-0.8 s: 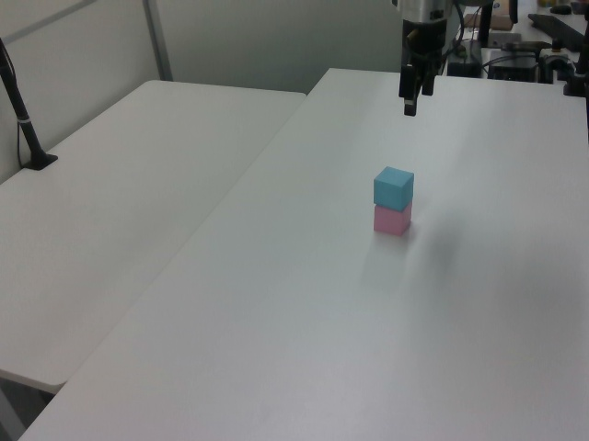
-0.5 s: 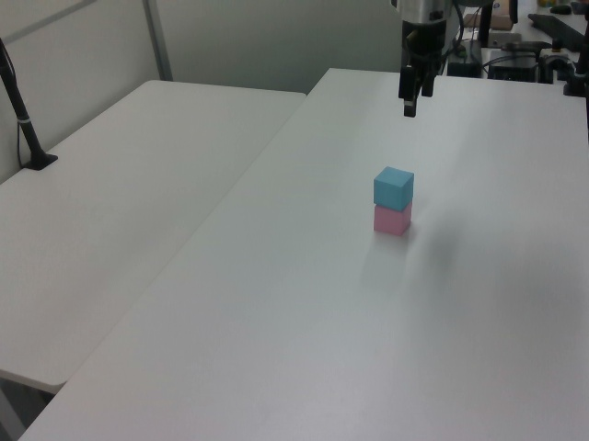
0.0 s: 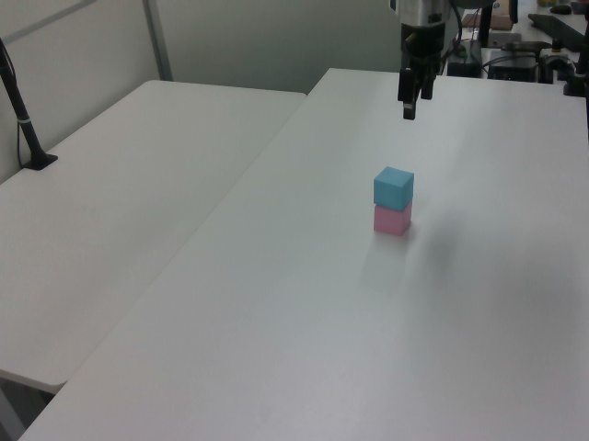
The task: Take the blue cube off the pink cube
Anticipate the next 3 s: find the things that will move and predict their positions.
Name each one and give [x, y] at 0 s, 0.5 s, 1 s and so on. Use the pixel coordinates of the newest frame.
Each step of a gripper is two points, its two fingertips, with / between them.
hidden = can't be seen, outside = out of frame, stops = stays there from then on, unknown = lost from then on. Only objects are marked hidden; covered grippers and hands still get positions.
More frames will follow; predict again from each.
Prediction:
blue cube: [394, 188] [394, 188] [393, 188] [388, 181] [367, 156] [341, 176] [338, 182]
gripper: [425, 100]/[409, 118] [410, 146]/[396, 167] [400, 173]/[385, 194] [396, 175]/[387, 187] [370, 148]/[360, 158] [349, 166]/[338, 180] [358, 127]/[343, 147]

